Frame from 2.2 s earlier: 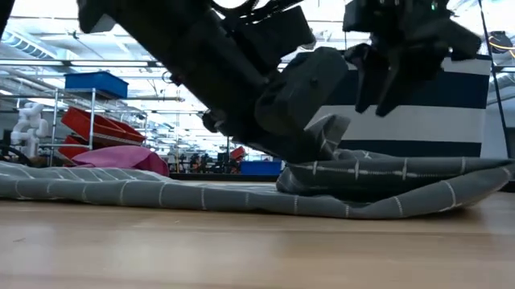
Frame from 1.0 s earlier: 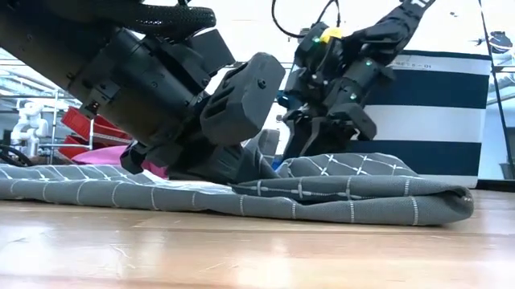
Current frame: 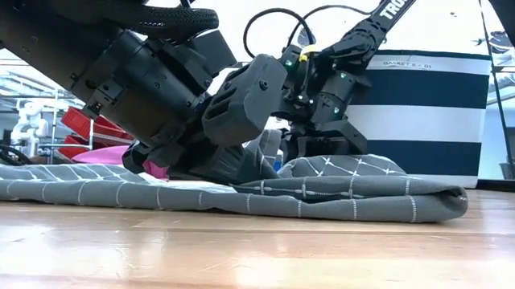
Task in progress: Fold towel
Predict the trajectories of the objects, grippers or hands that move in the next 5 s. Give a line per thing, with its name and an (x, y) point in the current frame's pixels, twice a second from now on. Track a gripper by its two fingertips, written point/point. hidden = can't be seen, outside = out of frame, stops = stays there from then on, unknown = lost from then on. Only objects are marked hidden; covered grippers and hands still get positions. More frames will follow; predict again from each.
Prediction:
gray checked towel: (259, 189) (260, 189) (258, 160) (230, 134) (216, 133) (215, 140) (198, 154) (175, 164) (159, 160) (155, 156) (152, 157)
robot's left gripper: (254, 182)/(254, 182) (254, 183)/(254, 183) (263, 93)/(263, 93) outside outside outside (184, 44)/(184, 44) (137, 75)/(137, 75) (79, 92)/(79, 92) (65, 98)/(65, 98) (57, 100)/(57, 100)
robot's right gripper: (286, 198)/(280, 196) (290, 183)/(290, 183) (285, 92)/(285, 92) outside outside (272, 24)/(272, 24) (252, 71)/(252, 71) (225, 94)/(225, 94) (202, 92)/(202, 92) (198, 100)/(198, 100) (196, 90)/(196, 90)

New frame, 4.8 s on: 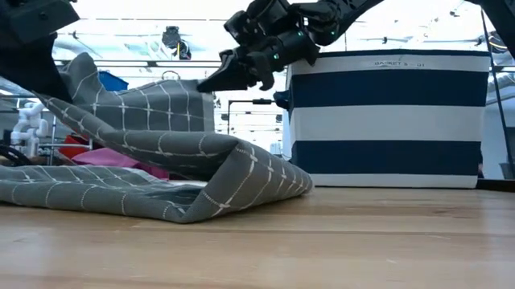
gray checked towel: (153, 156) (150, 158) (147, 161) (144, 165) (138, 172) (134, 174) (130, 176) (119, 170) (110, 171) (109, 171) (105, 172)
robot's left gripper: (62, 103)/(62, 103) (48, 112)/(48, 112) (44, 134)/(44, 134) (54, 134)/(54, 134) (34, 148)/(34, 148) (32, 149)/(33, 150) (28, 149)/(29, 149) (18, 108)/(18, 108) outside stops
robot's right gripper: (197, 95)/(197, 95) (195, 91)/(195, 91) (188, 106)/(188, 106) (177, 100)/(177, 100) (170, 117)/(170, 116) (173, 123)/(173, 117) (209, 104)/(204, 101) (284, 78)/(264, 91) (303, 173)/(268, 166) (280, 204)/(250, 186) (248, 205)/(237, 193)

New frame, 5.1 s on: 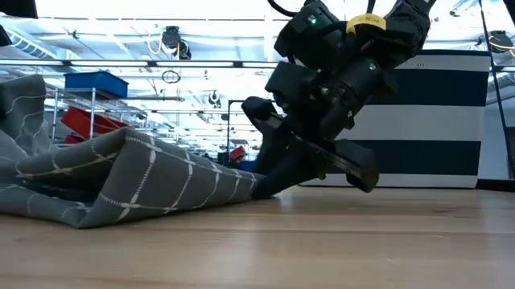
gray checked towel: (105, 172) (144, 177) (211, 182) (278, 186) (278, 187) (278, 187) (278, 187) (278, 187) (278, 197) (268, 198) (259, 197)
robot's left gripper: outside outside (9, 108)/(19, 111) (161, 101)/(174, 97) (147, 152)/(159, 149) (119, 182)/(130, 179) (176, 133)/(188, 129) (197, 176)/(210, 176) (194, 196)/(207, 199) (187, 193)/(198, 198) (187, 179)/(198, 183)
robot's right gripper: (250, 206)/(244, 200) (293, 212)/(293, 212) (390, 205)/(390, 205) (414, 200)/(402, 200) (400, 120)/(372, 123) (391, 99)/(366, 104) (409, 144)/(382, 146) (439, 126)/(388, 137) (438, 267)/(388, 261) (405, 124)/(374, 127) (430, 203)/(402, 192)

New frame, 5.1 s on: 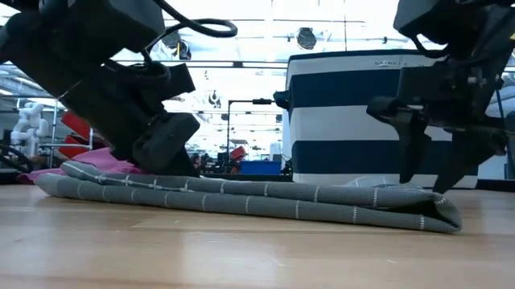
gray checked towel: (257, 197) (257, 197) (256, 197) (246, 197) (233, 197) (230, 197) (226, 197) (221, 197) (230, 198) (286, 210) (299, 209)
robot's left gripper: (186, 179)/(196, 184) (185, 187)/(196, 192) (183, 189)/(192, 195) (175, 190)/(184, 197) (170, 185)/(176, 195) (177, 173)/(184, 182) (256, 112)/(266, 110) (293, 101)/(306, 88) (284, 109)/(304, 90) (209, 167)/(227, 169) (193, 192)/(209, 200)
robot's right gripper: (427, 206)/(400, 194) (393, 167)/(372, 159) (362, 190)/(349, 179) (377, 207)/(364, 196) (413, 177)/(386, 169) (411, 211)/(384, 198) (392, 203)/(376, 194) (373, 196)/(373, 196) (359, 189)/(359, 189) (458, 207)/(446, 206) (423, 188)/(386, 183)

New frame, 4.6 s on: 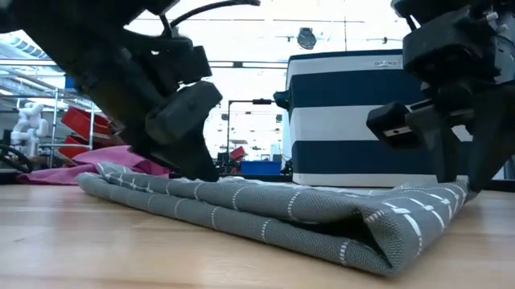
gray checked towel: (298, 213) (301, 208) (318, 205) (323, 205) (292, 207) (253, 208) (251, 207) (251, 207) (251, 207) (255, 207) (264, 205)
robot's left gripper: (194, 176)/(212, 180) (199, 191)/(215, 200) (222, 187)/(233, 198) (222, 168)/(230, 179) (195, 181)/(202, 194) (197, 185)/(202, 199) (207, 111)/(210, 117) (173, 114)/(143, 111) (159, 121)/(103, 119) (130, 181)/(0, 217) (167, 213)/(129, 256)
robot's right gripper: (463, 203)/(439, 203) (423, 203)/(388, 196) (410, 206)/(367, 209) (374, 138)/(333, 151) (374, 240)/(350, 230) (362, 219)/(336, 218) (421, 153)/(373, 161) (488, 200)/(387, 182) (508, 210)/(389, 189) (478, 247)/(376, 211) (444, 275)/(378, 243)

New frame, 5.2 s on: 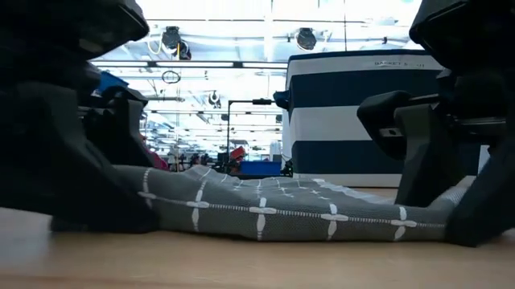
gray checked towel: (266, 204) (266, 191) (288, 115) (307, 127) (326, 159) (334, 173) (340, 180) (338, 179) (339, 184) (342, 189) (355, 192)
robot's left gripper: (165, 230)/(144, 261) (164, 221)/(163, 223) outside (219, 55)/(219, 55) (243, 107)/(243, 107) (252, 142)/(253, 142) (263, 150)/(267, 150) (260, 143)/(273, 145) (260, 145)/(276, 147) (256, 164)/(272, 169) (265, 182)/(281, 189)
robot's right gripper: (426, 266)/(388, 247) (392, 234)/(391, 234) outside (406, 55)/(406, 55) (356, 109)/(356, 109) (371, 156)/(371, 156) (378, 166)/(375, 166) (399, 181)/(392, 176) (410, 187)/(405, 181) (410, 167)/(407, 163) (360, 167)/(359, 163)

